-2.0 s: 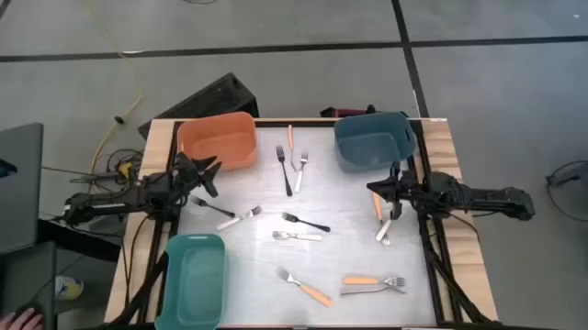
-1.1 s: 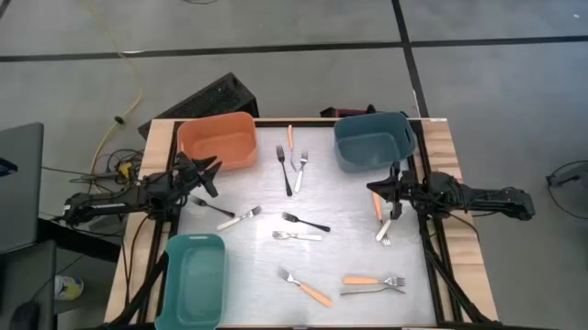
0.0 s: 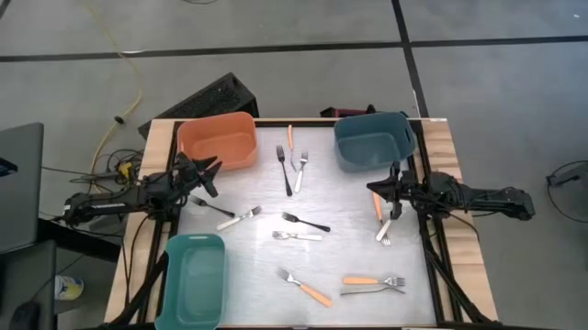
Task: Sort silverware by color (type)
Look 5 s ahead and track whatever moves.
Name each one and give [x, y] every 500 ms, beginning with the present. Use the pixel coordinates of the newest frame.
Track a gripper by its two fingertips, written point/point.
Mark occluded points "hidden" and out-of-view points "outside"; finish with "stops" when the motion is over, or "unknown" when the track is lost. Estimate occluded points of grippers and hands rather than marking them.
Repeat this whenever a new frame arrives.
robot's left gripper: [218, 158]/[222, 162] [228, 173]/[230, 176] [234, 179]/[235, 184] [242, 180]/[244, 186] [250, 181]/[252, 187] [256, 183]/[257, 190] [258, 180]/[259, 187] [258, 182]/[260, 189] stops
robot's right gripper: [366, 185]/[367, 184] [368, 183]/[368, 181] [372, 176]/[372, 175] [362, 181]/[362, 180] [340, 188]/[340, 186] [338, 203]/[338, 202] [380, 204]/[383, 202] [390, 217]/[403, 214] [384, 219]/[399, 219] [386, 219]/[401, 220] [385, 219]/[388, 219]

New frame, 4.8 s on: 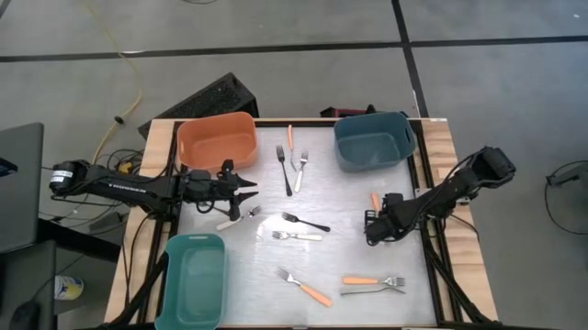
white-handled fork: hidden hidden hidden [371, 150] [375, 138] [371, 149] hidden hidden [368, 157] stops
robot's left gripper: [258, 185]/[259, 192] [258, 185]/[259, 192] [258, 183]/[259, 189] [259, 176]/[261, 182] [258, 174]/[260, 180] [259, 175]/[261, 181] [258, 173]/[260, 179] [260, 183]/[261, 189] stops
robot's right gripper: [385, 221]/[390, 222] [386, 208]/[389, 209] [375, 171]/[378, 170] [364, 148]/[365, 145] [371, 139]/[372, 136] [371, 140]/[374, 130] [351, 176]/[355, 165] [362, 246]/[365, 235] [367, 282]/[367, 271] [371, 286]/[371, 278] [373, 287]/[373, 279]

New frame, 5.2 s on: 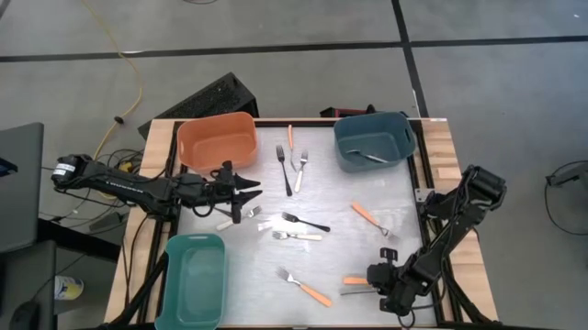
orange-handled fork: [374, 281] [372, 276] [363, 255] [339, 224] [296, 180] [260, 152] [238, 151] [216, 150] [218, 160] stops
robot's left gripper: [261, 184]/[263, 190] [261, 184]/[263, 191] [261, 185]/[262, 191] [260, 185]/[262, 191] [258, 187]/[260, 194] [249, 197]/[251, 203] [245, 199]/[247, 205] [245, 200]/[246, 206] [245, 200]/[246, 206] [247, 178]/[250, 185] [245, 176]/[249, 180]
robot's right gripper: [373, 286]/[373, 279] [373, 279]/[373, 277] [362, 253]/[363, 250] [338, 222]/[338, 220] [294, 180]/[295, 177] [245, 132]/[246, 129] [227, 138]/[227, 135] [233, 144]/[235, 132] [311, 161]/[312, 148] [339, 201]/[337, 189] [356, 177]/[358, 167]

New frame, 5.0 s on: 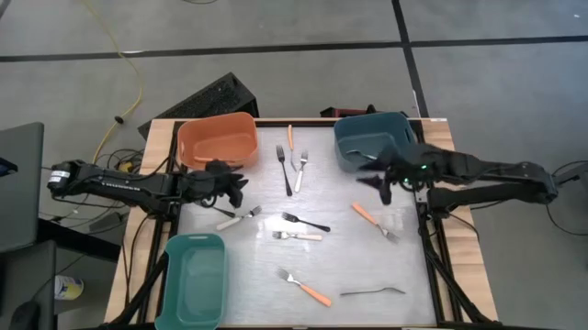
robot's left gripper: [245, 176]/[249, 180] [244, 181]/[248, 185] [246, 186]/[249, 191] [254, 176]/[258, 179] [247, 194]/[249, 199] [227, 204]/[228, 210] [234, 200]/[233, 206] [214, 204]/[212, 210] [209, 207]/[207, 213] [212, 206]/[212, 206] [244, 197]/[244, 197]
robot's right gripper: [356, 177]/[358, 167] [359, 186]/[360, 177] [348, 182]/[352, 174] [355, 148]/[359, 140] [346, 164]/[348, 156] [343, 198]/[344, 191] [348, 214]/[349, 205] stops

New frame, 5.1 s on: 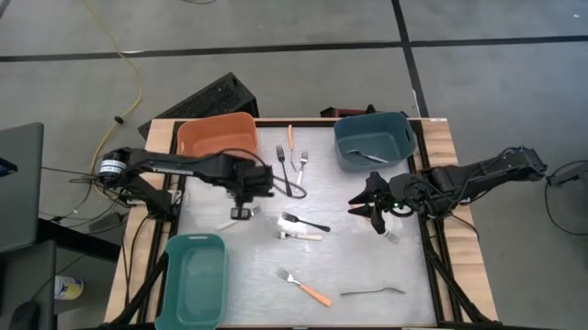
black fork: hidden [234, 229] hidden hidden [205, 288] stops
robot's left gripper: [253, 194]/[253, 194] [248, 225]/[248, 225] [200, 263]/[200, 263] [204, 287]/[204, 287] [195, 285]/[200, 291] [208, 262]/[210, 271] [237, 182]/[242, 191] [252, 156]/[258, 163] [244, 145]/[252, 149] [240, 168]/[244, 175] [255, 160]/[259, 168]
robot's right gripper: [348, 212]/[349, 203] [348, 212]/[348, 203] [345, 209]/[344, 199] [342, 202]/[342, 192] [339, 211]/[339, 202] [319, 226]/[320, 213] [305, 214]/[308, 200] [313, 164]/[318, 152] [323, 133]/[328, 124] [328, 182]/[334, 175] [360, 205]/[367, 194]

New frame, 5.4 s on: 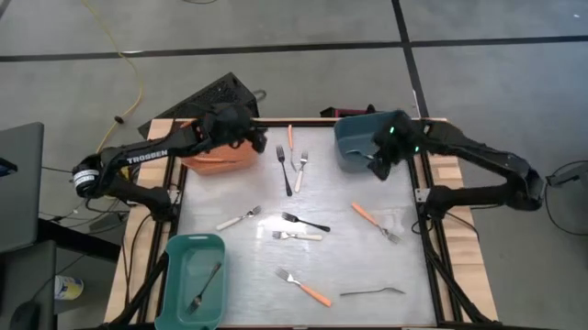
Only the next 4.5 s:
white-handled fork: [297, 237] [297, 237] [297, 237] [297, 237] [297, 236] [300, 233] [311, 217] [327, 196] [364, 150] [381, 128]
robot's left gripper: [259, 121]/[267, 126] [259, 121]/[266, 126] [258, 157]/[261, 164] [258, 169]/[260, 177] [257, 170]/[259, 179] [257, 170]/[259, 178] [258, 168]/[260, 177] [262, 163]/[264, 171] [263, 146]/[269, 153] [260, 140]/[268, 143]
robot's right gripper: [366, 167]/[372, 158] [356, 173]/[361, 166] [317, 229]/[319, 218] [298, 245]/[299, 233] [297, 240]/[298, 231] [304, 240]/[305, 235] [309, 240]/[310, 237] [327, 197]/[328, 194] [363, 151]/[364, 148] [375, 130]/[376, 128]

